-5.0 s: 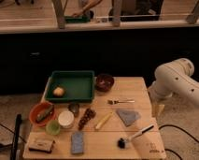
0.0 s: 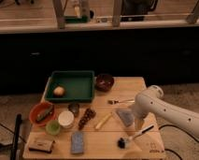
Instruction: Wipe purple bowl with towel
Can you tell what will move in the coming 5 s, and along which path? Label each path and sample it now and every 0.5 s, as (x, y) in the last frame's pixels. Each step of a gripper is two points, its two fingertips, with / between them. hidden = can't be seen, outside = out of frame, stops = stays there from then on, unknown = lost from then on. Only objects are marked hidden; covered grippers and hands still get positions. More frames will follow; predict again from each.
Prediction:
robot's right gripper: (135, 127)/(127, 107) (135, 127)/(127, 107) (135, 127)/(126, 108) (135, 127)/(126, 109) (135, 127)/(125, 109) (135, 128)/(125, 109) (135, 128)/(126, 109) (135, 128)/(126, 109) (135, 128)/(126, 109) (135, 127)/(126, 110) (132, 122)/(129, 115)

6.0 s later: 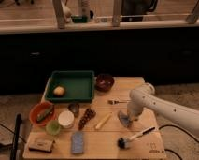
gray towel: (126, 119) (126, 116) (125, 113) (125, 110) (124, 107) (124, 104) (123, 100) (123, 97) (122, 94) (121, 92) (120, 91)
robot's right gripper: (128, 117)/(127, 116) (123, 111)/(123, 110) (123, 109)/(123, 108) (125, 107)/(124, 106) (124, 103)/(124, 102) (123, 99)/(123, 98) (124, 96)/(123, 95) (123, 94)/(122, 93) (123, 92)/(122, 91) (122, 91)/(122, 90) (121, 90)/(121, 89)

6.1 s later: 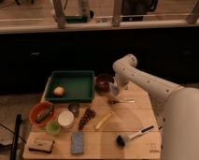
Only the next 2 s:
gray towel: (116, 89) (115, 89) (113, 87) (110, 84) (109, 83)
robot's right gripper: (117, 88)/(117, 87) (116, 88)/(116, 87) (115, 85)/(114, 84) (112, 83)/(111, 82) (111, 82)/(110, 81)

